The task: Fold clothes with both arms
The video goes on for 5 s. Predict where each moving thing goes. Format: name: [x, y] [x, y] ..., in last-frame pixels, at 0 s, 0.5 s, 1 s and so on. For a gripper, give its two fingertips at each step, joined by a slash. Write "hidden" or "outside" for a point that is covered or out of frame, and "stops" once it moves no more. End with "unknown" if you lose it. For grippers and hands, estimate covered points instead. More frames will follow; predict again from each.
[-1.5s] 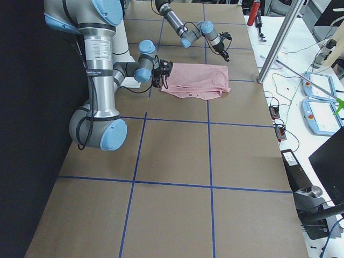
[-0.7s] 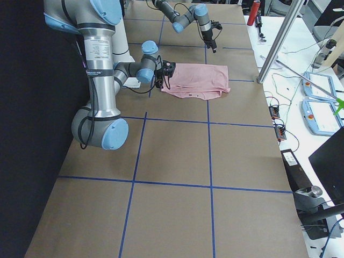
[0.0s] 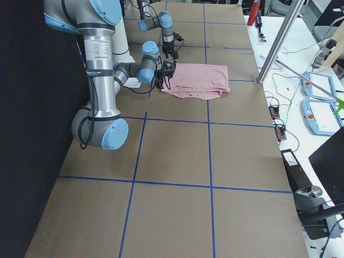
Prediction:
robot's right gripper: [167, 77]/[163, 88] [167, 77]/[163, 88] [167, 76]/[163, 88] [167, 79]/[163, 90] [167, 82]/[161, 92] [168, 85]/[162, 93] [169, 86]/[163, 94] [169, 86]/[163, 93] [169, 85]/[164, 92] [169, 87]/[165, 92] [168, 89]/[167, 90]

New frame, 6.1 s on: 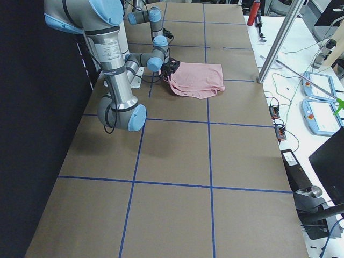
pink shirt: [195, 79] [193, 78] [192, 77] [193, 77] [195, 78] [201, 80] [207, 81] stops
robot's left gripper: [161, 60]/[161, 61] [153, 56]/[153, 56] [165, 52]/[165, 52] [181, 53]/[181, 53] [190, 53]/[190, 53] [209, 53]/[212, 54] [215, 44]/[222, 46] [216, 40]/[223, 42] [220, 21]/[224, 24] [218, 2]/[219, 8] outside
robot's right gripper: [168, 80]/[167, 81] [159, 78]/[159, 78] [167, 76]/[167, 77] [185, 74]/[184, 75] [199, 77]/[199, 78] [216, 80]/[216, 80] [233, 79]/[229, 85] [243, 81]/[238, 92] [250, 108]/[249, 121] [232, 139]/[235, 156] [206, 162]/[209, 181]

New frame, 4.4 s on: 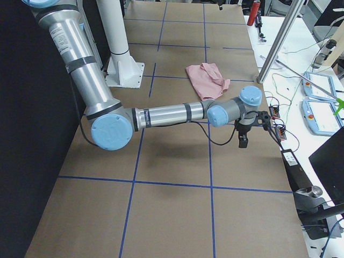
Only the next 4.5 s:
robot's left gripper: [219, 4]/[220, 9] outside outside outside stops
robot's right gripper: [236, 135]/[238, 151] [209, 162]/[212, 180] [190, 155]/[191, 174] [189, 154]/[191, 173] [186, 160]/[186, 180] [184, 162]/[184, 182] [185, 163]/[186, 183] [187, 164]/[187, 184] [190, 168]/[190, 188] [190, 170]/[189, 190]

